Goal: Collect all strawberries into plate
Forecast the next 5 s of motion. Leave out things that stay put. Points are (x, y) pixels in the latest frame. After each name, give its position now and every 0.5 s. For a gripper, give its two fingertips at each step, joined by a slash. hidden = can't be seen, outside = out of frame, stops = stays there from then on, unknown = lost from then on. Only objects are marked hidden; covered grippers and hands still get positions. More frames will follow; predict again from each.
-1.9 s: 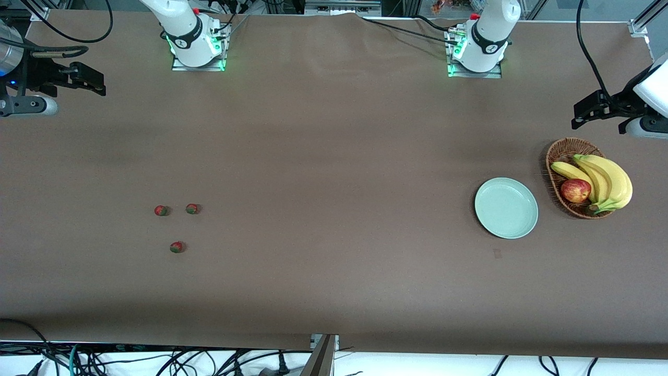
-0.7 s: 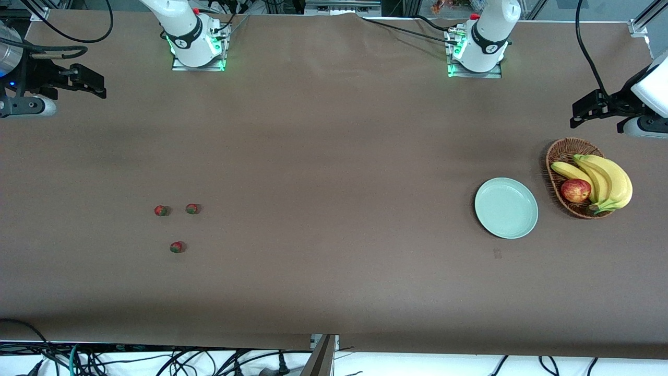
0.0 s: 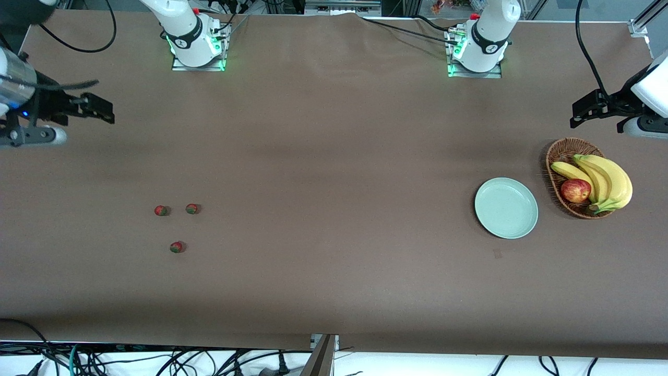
red strawberry: (193, 209) (193, 209) (193, 209) (193, 209) hidden hidden hidden hidden hidden hidden (398, 192)
robot's left gripper: (572, 124)/(616, 128) (572, 124)/(616, 128) (572, 124)/(616, 128) (572, 124)/(616, 128) (572, 124)/(616, 128) (572, 124)/(616, 128) (573, 124)/(616, 128) (573, 124)/(616, 128) (573, 124)/(616, 128) (567, 119)/(609, 124) (519, 129)/(554, 136)
robot's right gripper: (68, 121)/(110, 120) (131, 179)/(165, 175) (167, 207)/(196, 203) (175, 211)/(202, 208) (181, 210)/(204, 207) (189, 209)/(197, 208) (238, 210)/(247, 210) (339, 196)/(348, 197) (378, 186)/(386, 187) (360, 197)/(385, 201) (282, 217)/(311, 219)

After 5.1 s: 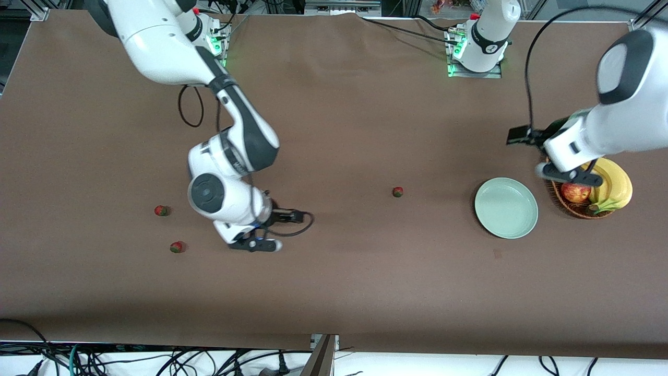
robot's left gripper: (509, 141)/(542, 149) (441, 180)/(471, 187) (403, 195)/(429, 204) (384, 188)/(410, 195) (382, 187)/(405, 192) (391, 190)/(399, 192) (420, 183)/(429, 187) (478, 191)/(486, 198) (501, 194)/(506, 202) (498, 191)/(508, 208) (483, 181)/(499, 205)
robot's right gripper: (268, 219)/(297, 220) (190, 227)/(219, 225) (171, 234)/(199, 229) (162, 247)/(190, 239) (166, 249)/(189, 242) (174, 247)/(183, 244) (198, 240)/(206, 237) (277, 218)/(286, 218) (366, 197)/(374, 199) (396, 183)/(404, 184) (390, 193)/(399, 194)

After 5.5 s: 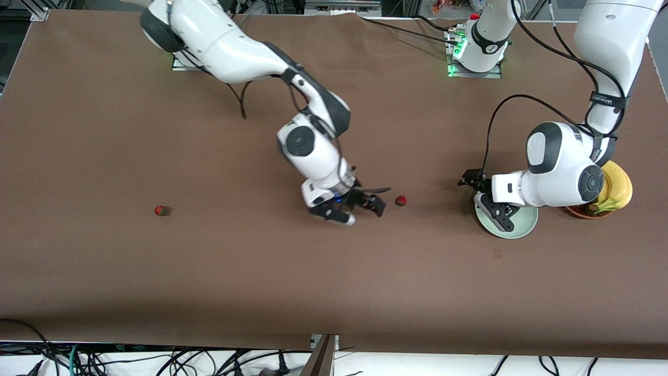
red strawberry: (401, 201) (401, 201) hidden hidden hidden hidden hidden (495, 211) (486, 217) hidden hidden
robot's left gripper: (459, 184)/(477, 205) (414, 197)/(436, 213) (391, 191)/(414, 203) (392, 190)/(413, 201) (400, 197)/(408, 201) (429, 192)/(438, 198) (488, 192)/(495, 200) (504, 201)/(510, 216) (499, 191)/(511, 218) (463, 184)/(481, 207) (438, 187)/(459, 206)
robot's right gripper: (352, 209)/(378, 215) (256, 219)/(285, 222) (160, 223)/(188, 215) (138, 220)/(164, 210) (147, 217)/(170, 207) (154, 213)/(163, 209) (184, 212)/(194, 209) (288, 207)/(298, 207) (366, 191)/(375, 193) (382, 190)/(394, 192) (348, 199)/(375, 205)

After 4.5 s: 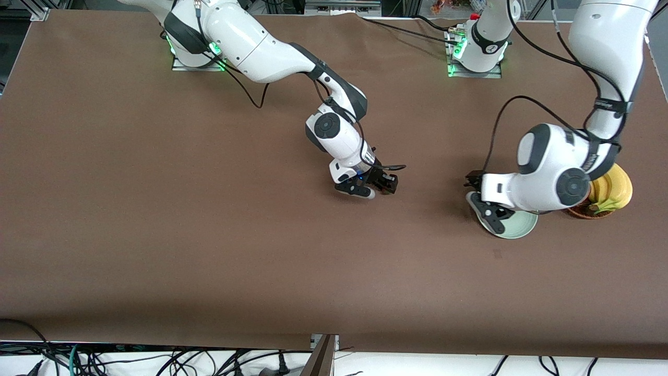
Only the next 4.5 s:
robot's left gripper: (465, 184)/(483, 207) (439, 187)/(460, 206) (395, 187)/(420, 197) (384, 184)/(409, 191) (393, 188)/(405, 193) (420, 184)/(429, 189) (495, 192)/(501, 200) (501, 200)/(509, 217) (522, 181)/(537, 208) (541, 163)/(571, 183)
robot's right gripper: (382, 189)/(394, 192) (351, 198)/(377, 204) (290, 208)/(320, 211) (147, 210)/(182, 202) (150, 202)/(185, 194) (101, 175)/(142, 169) (62, 131)/(107, 129) (48, 104)/(95, 102) (41, 106)/(87, 105) (40, 106)/(87, 105)

